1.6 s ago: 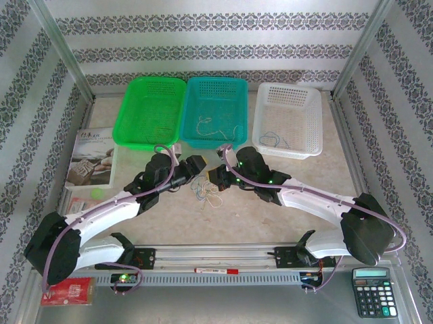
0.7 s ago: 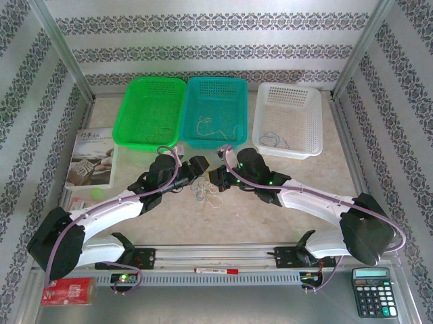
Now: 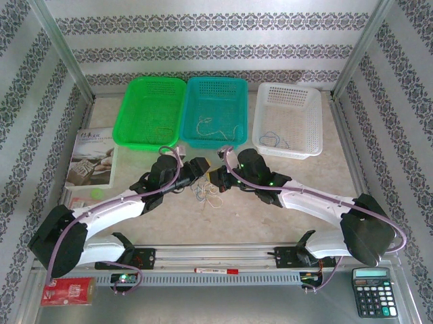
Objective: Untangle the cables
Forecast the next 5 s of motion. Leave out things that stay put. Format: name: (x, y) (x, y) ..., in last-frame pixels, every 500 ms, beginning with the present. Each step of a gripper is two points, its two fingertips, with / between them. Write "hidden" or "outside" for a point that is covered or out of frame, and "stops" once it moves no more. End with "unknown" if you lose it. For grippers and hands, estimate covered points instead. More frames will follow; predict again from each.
yellow cable: (207, 180) (208, 175) (210, 169) (212, 154) (210, 135) (173, 114) (161, 116) (159, 121) (167, 123) stops
white cable: (212, 196) (215, 194) (217, 192) (214, 198) (210, 205) stops
blue cable: (200, 190) (202, 187) (204, 183) (207, 186) (210, 190) stops
robot's left gripper: (205, 169)/(210, 164) (207, 167)/(209, 165) (210, 162)/(210, 162) (215, 151)/(215, 151) (211, 127)/(211, 127) (179, 109)/(179, 109) (152, 99)/(152, 99) (148, 101)/(154, 98) (143, 103)/(163, 94) (176, 156)/(189, 149) (172, 176)/(187, 166)
robot's right gripper: (207, 174)/(208, 174) (208, 175)/(208, 175) (206, 178)/(212, 175) (206, 173)/(211, 171) (214, 176)/(219, 175) (215, 175)/(222, 173) (220, 176)/(228, 174) (224, 181)/(232, 179) (222, 180)/(230, 179) (223, 185)/(231, 183) (206, 184)/(212, 182)

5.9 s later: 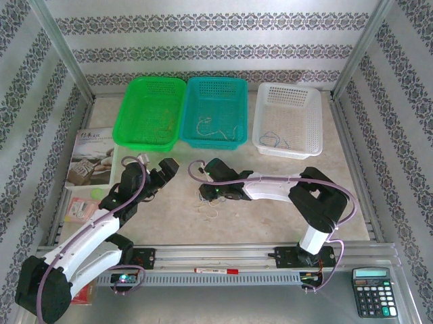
yellow cable: (208, 201) (209, 201) (209, 200) (210, 196) (211, 192) (211, 191) (211, 191) (210, 188) (207, 171) (204, 158) (197, 142)
white cable: (208, 194) (209, 195) (210, 194) (211, 191) (211, 189) (210, 188) (210, 188) (210, 188) (211, 185) (208, 187) (204, 190)
white cable: (210, 206) (210, 206) (210, 205) (211, 202) (211, 201) (210, 200) (210, 200) (211, 199) (213, 194) stops
robot's left gripper: (164, 177)/(177, 164) (164, 177)/(177, 163) (166, 177)/(178, 163) (173, 171)/(184, 159) (185, 169)/(196, 168) (202, 170)/(209, 172) (209, 169)/(213, 170) (213, 167)/(214, 167) (210, 162)/(211, 162) (210, 156)/(210, 156) (205, 145)/(205, 145)
robot's right gripper: (203, 191)/(207, 189) (205, 191)/(205, 191) (202, 173)/(202, 173) (204, 166)/(204, 166) (205, 160)/(205, 160) (204, 160)/(204, 160) (204, 160)/(204, 160) (205, 157)/(208, 156) (221, 167)/(230, 164) (210, 177)/(219, 172) (209, 172)/(218, 170)

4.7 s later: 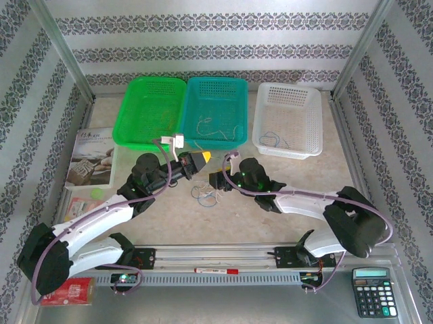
yellow cable: (202, 151) (192, 135) (183, 131) (173, 127) (164, 123) stops
robot's left gripper: (210, 154)/(210, 154) (197, 135)/(197, 135) (165, 118)/(166, 118) (153, 112)/(153, 112) (147, 106)/(160, 101) (148, 115)/(164, 106) (166, 157)/(178, 147) stops
robot's right gripper: (209, 175)/(218, 171) (211, 174)/(219, 171) (216, 170)/(225, 168) (220, 175)/(230, 173) (224, 180)/(233, 178) (220, 190)/(228, 188) (215, 197)/(221, 195) (215, 196)/(222, 194) (213, 194)/(220, 193) (215, 195)/(221, 193) (214, 198)/(219, 197)

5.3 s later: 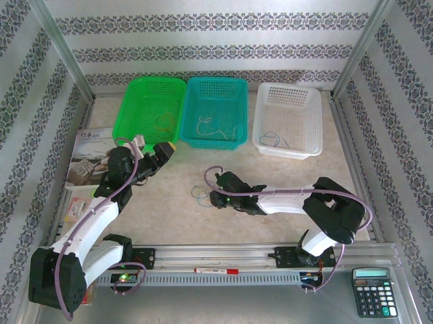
white cable: (204, 191) (203, 187) (203, 184) (203, 179) (203, 173) (200, 163) (199, 151) (204, 129) (208, 108) (207, 126) (208, 125)
white cable: (211, 192) (211, 189) (212, 186) stops
blue cable: (204, 196) (203, 190) (201, 184) (201, 184) (201, 186) (203, 191) stops
robot's left gripper: (164, 158)/(175, 147) (164, 158)/(174, 147) (168, 161)/(179, 155) (182, 173)/(195, 175) (185, 176)/(201, 179) (195, 170)/(207, 173) (200, 169)/(206, 171) (193, 169)/(208, 172) (184, 164)/(200, 167) (179, 165)/(195, 166) (175, 167)/(192, 166)
robot's right gripper: (213, 197)/(218, 196) (213, 191)/(213, 191) (206, 166)/(206, 166) (201, 161)/(202, 161) (200, 157)/(200, 157) (198, 153)/(198, 153) (195, 126)/(195, 126) (212, 78)/(212, 78) (212, 76)/(212, 76) (209, 96)/(217, 97) (203, 146)/(211, 144)

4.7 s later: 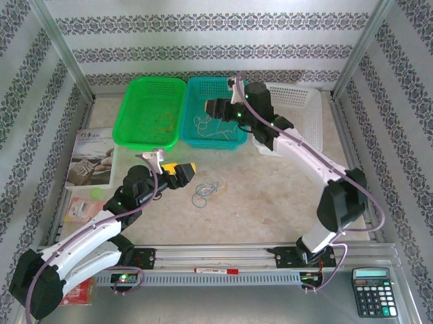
white cable: (213, 185) (213, 185) (213, 185) (213, 185) (213, 185) (213, 185) (212, 176) (211, 172) stops
robot's left gripper: (178, 165)/(194, 165) (173, 168)/(190, 165) (171, 168)/(187, 164) (171, 168)/(187, 164) (170, 167)/(186, 163) (170, 167)/(186, 163) (172, 169)/(188, 164) (177, 171)/(193, 167) (193, 166)/(202, 163) (199, 164)/(204, 162) (203, 163)/(203, 163)
robot's right gripper: (206, 105)/(214, 104) (211, 170)/(219, 168) (222, 178)/(231, 177) (218, 178)/(228, 176) (218, 177)/(227, 176) (219, 175)/(223, 174) (219, 162)/(219, 162) (216, 159)/(216, 159) (214, 162)/(214, 162) stops

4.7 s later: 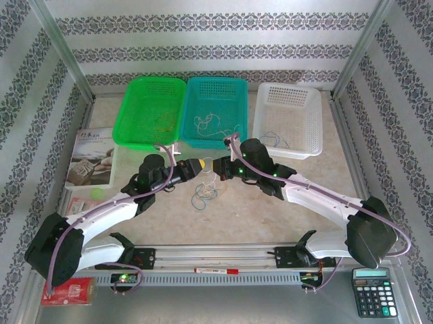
white cable: (209, 176) (209, 174) (208, 167) (208, 167) (208, 166) (208, 167) (208, 167) (209, 165) (207, 159) (202, 146) (198, 126)
blue cable: (204, 195) (204, 195) (204, 195) (204, 195) (204, 195) (204, 195) (204, 195) (204, 195) (204, 195) (204, 195) (204, 185)
robot's left gripper: (201, 164)/(204, 163) (205, 159)/(205, 159) (205, 150)/(205, 150) (204, 149)/(204, 149) (203, 148)/(203, 148) (203, 149)/(203, 149) (203, 149)/(203, 149) (192, 156)/(199, 153) (191, 170)/(202, 171) (204, 167)/(212, 168) (208, 169)/(211, 169)
robot's right gripper: (212, 164)/(212, 164) (212, 164)/(212, 164) (216, 161)/(221, 160) (214, 162)/(222, 160) (206, 161)/(215, 159) (205, 158)/(212, 156) (207, 158)/(207, 158) (210, 145)/(210, 145) (207, 140)/(207, 140) (199, 132)/(199, 132) (200, 93)/(200, 93)

